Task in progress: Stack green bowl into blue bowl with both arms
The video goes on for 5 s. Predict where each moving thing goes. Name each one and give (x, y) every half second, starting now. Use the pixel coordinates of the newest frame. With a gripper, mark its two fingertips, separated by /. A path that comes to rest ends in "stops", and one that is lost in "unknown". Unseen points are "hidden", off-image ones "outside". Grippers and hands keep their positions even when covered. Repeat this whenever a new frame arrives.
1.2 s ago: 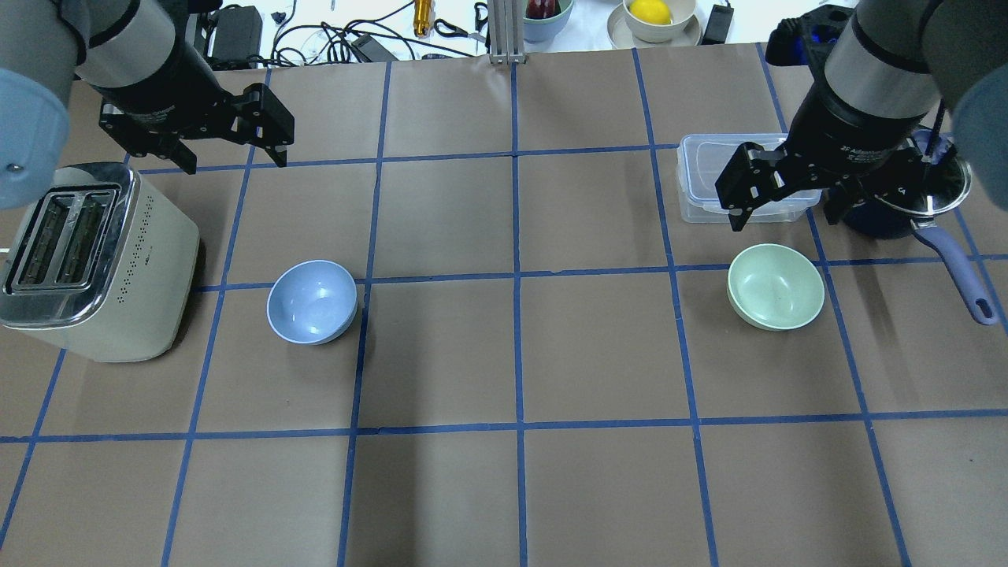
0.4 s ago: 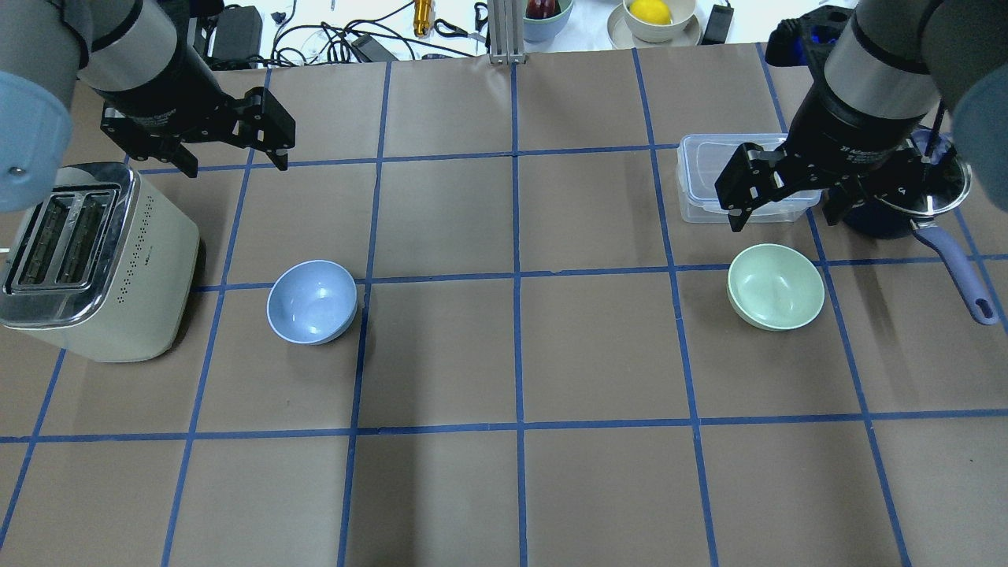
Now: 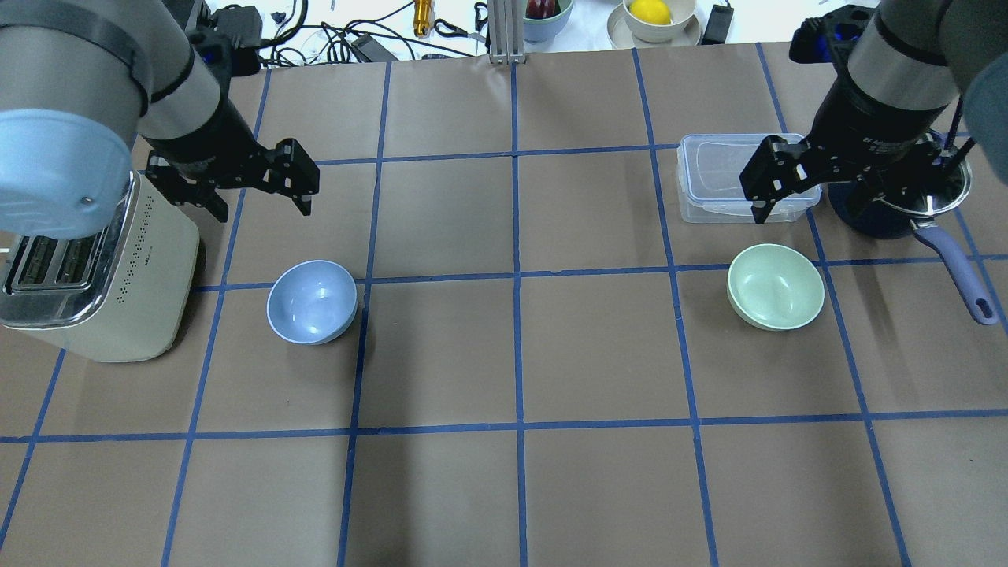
blue bowl: (312, 302) (312, 302) (312, 302) (312, 298) (312, 293) (408, 280) (517, 286) (546, 296) (552, 292) stops
green bowl: (775, 287) (775, 287) (775, 287) (775, 287) (775, 287) (781, 272) (791, 250) (795, 243) (795, 243) (723, 230) (628, 253)
robot's left gripper: (228, 213)/(304, 207) (276, 276)/(341, 271) (314, 288)/(372, 285) (331, 304)/(376, 303) (354, 290)/(357, 290) (455, 247)/(457, 247) (559, 275)/(562, 274) (580, 281)/(584, 279) (546, 252)/(573, 241) (426, 201)/(487, 187) (304, 168)/(373, 161)
robot's right gripper: (759, 216)/(844, 213) (849, 220)/(924, 224) (821, 240)/(884, 247) (794, 265)/(851, 272) (791, 293)/(823, 297) (810, 281)/(813, 282) (828, 255)/(831, 255) (831, 248)/(833, 248) (826, 246)/(828, 246) (760, 237)/(763, 237) (639, 260)/(642, 260)

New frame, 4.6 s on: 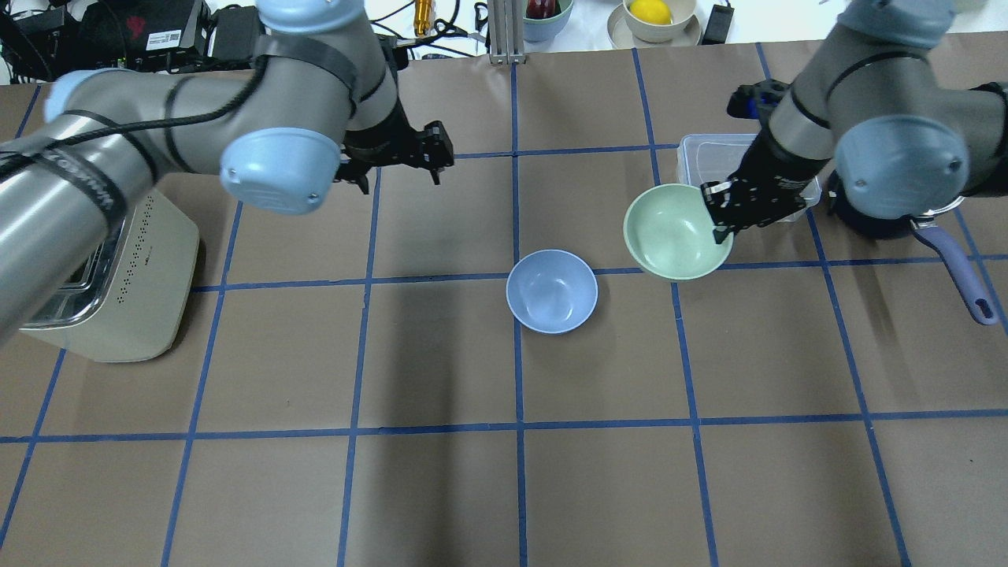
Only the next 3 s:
green bowl: (677, 232) (608, 261) (555, 286) stops
robot's left gripper: (379, 189)/(443, 179) (284, 169)/(356, 163) (238, 178)/(316, 171) (231, 176)/(309, 169) (231, 170)/(309, 162) (218, 171)/(298, 165) (218, 171)/(297, 165)
robot's right gripper: (724, 238)/(727, 238) (619, 273)/(622, 273) (597, 289)/(599, 289) (594, 292)/(599, 292) (578, 260)/(630, 260) (624, 195)/(694, 192) (694, 202)/(776, 197)

